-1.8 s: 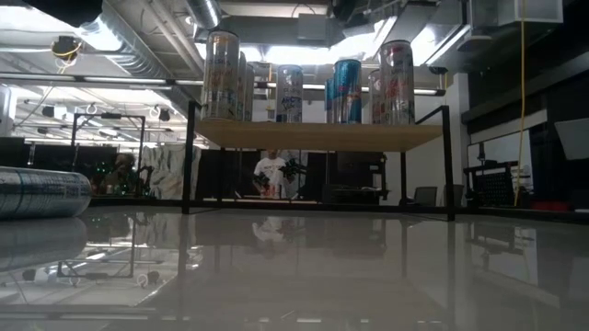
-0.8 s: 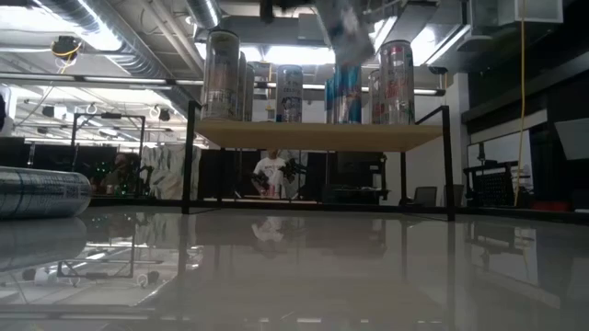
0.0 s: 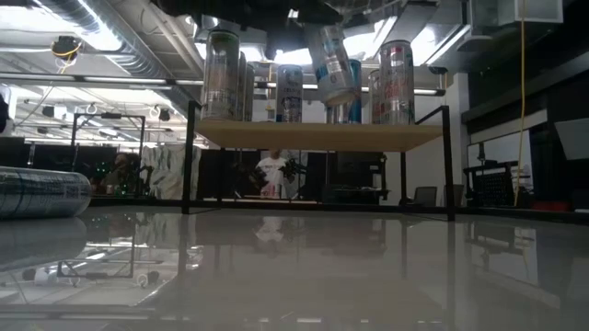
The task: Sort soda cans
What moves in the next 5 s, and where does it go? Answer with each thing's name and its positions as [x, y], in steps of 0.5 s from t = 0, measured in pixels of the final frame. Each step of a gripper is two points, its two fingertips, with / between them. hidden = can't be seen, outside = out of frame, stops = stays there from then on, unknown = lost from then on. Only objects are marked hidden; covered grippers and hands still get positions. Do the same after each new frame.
silver and blue White Claw can: [330, 62] [319, 75] [312, 78] stops
robot's left gripper: [328, 38]/[339, 20] [321, 57]/[333, 42] [314, 62]/[329, 50] [311, 65]/[326, 54] [311, 66]/[326, 55] [310, 68]/[328, 55] [310, 62]/[330, 47] [313, 36]/[333, 16] outside outside outside
robot's right gripper: outside outside outside outside outside outside outside outside outside outside outside/[314, 6]

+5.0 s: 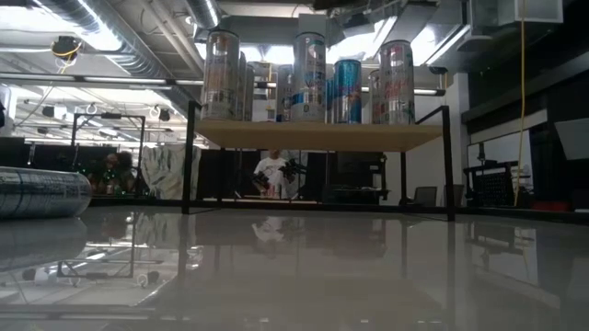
robot's left gripper: outside [266, 15]/outside stops
robot's right gripper: outside/[314, 6] [312, 12]/[309, 25] [306, 33]/[303, 45] [304, 32]/[302, 43] [310, 13]/[306, 28] [312, 30]/[308, 45] [308, 28]/[305, 42] [307, 39]/[304, 51] [305, 46]/[303, 58] [302, 45]/[300, 56] [296, 46]/[296, 56]

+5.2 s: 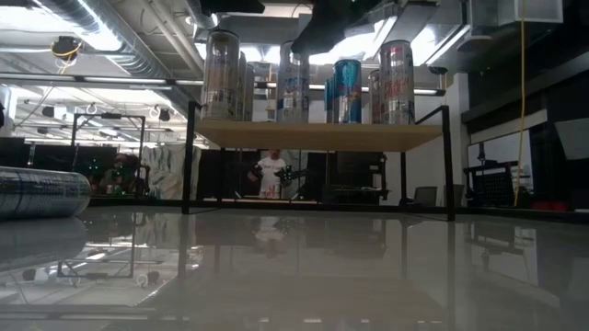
robot's left gripper: [266, 11]/outside [266, 10]/outside [266, 11]/outside [266, 11]/outside [266, 11]/outside [266, 11]/outside [266, 11]/outside [266, 11]/outside [266, 11]/outside [264, 5]/outside [187, 52]/[195, 7]
robot's right gripper: [292, 50]/[293, 59] [289, 55]/[292, 63] [289, 56]/[292, 63] [289, 56]/[291, 63] [289, 56]/[291, 63] [288, 55]/[291, 63] [289, 58]/[292, 65] [289, 57]/[292, 66] [296, 33]/[300, 45] outside/[330, 12] outside

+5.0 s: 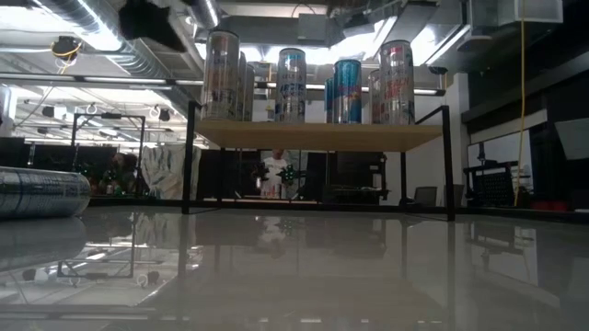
silver and blue can with QR code: [39, 193] [39, 193] [39, 193] [39, 193] [39, 193] [43, 194] [48, 193] [54, 175] [32, 139] [9, 112] hidden
robot's left gripper: [187, 52]/[195, 7] [121, 69]/[138, 31] [66, 88]/[99, 72] [44, 113]/[70, 116] [6, 169]/[30, 181] [13, 199]/[42, 210] [12, 208]/[43, 211] [1, 194]/[40, 183] outside/[69, 122] outside outside
robot's right gripper: outside outside/[370, 28] [431, 17]/[395, 55] [455, 69]/[406, 101] [455, 61]/[405, 96] stops

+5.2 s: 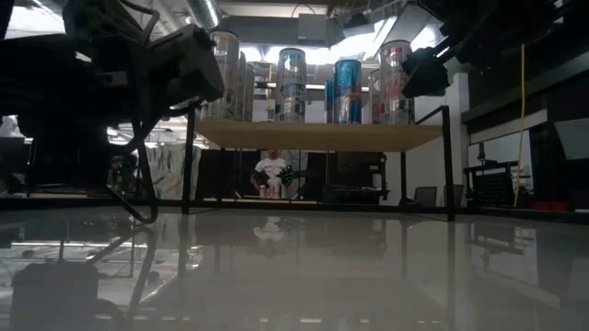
silver and blue can with QR code: hidden [4, 156] [2, 116] [1, 92] [1, 92] [1, 92] [1, 92] [1, 97] [10, 113] [17, 121] [17, 121]
robot's left gripper: outside outside outside outside outside outside outside outside outside/[63, 143] [95, 175]/[169, 124] [193, 100]/[222, 32]

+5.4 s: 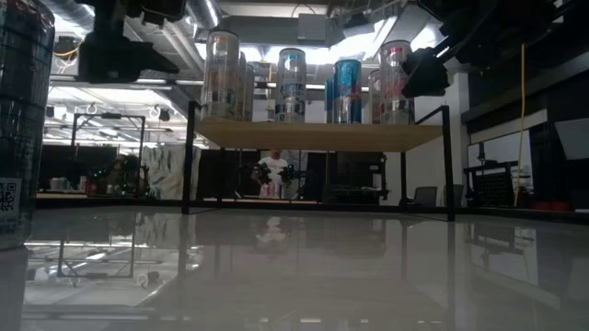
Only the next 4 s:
silver and blue can with QR code: [17, 121] [17, 121] [17, 121] [17, 121] [17, 121] [17, 121] [34, 121] [148, 121] [209, 124]
robot's left gripper: [179, 71]/outside outside outside [23, 6]/outside outside [19, 135]/outside [74, 141]/[37, 93] [180, 132]/[195, 109] [231, 123]/[252, 115]
robot's right gripper: [453, 60]/[404, 95] [450, 59]/[404, 97] [424, 70]/[399, 107] [412, 73]/[396, 109] [401, 60]/[386, 98] [401, 60]/[386, 98] [400, 60]/[385, 98] [399, 58]/[384, 96] [377, 17]/[363, 63]

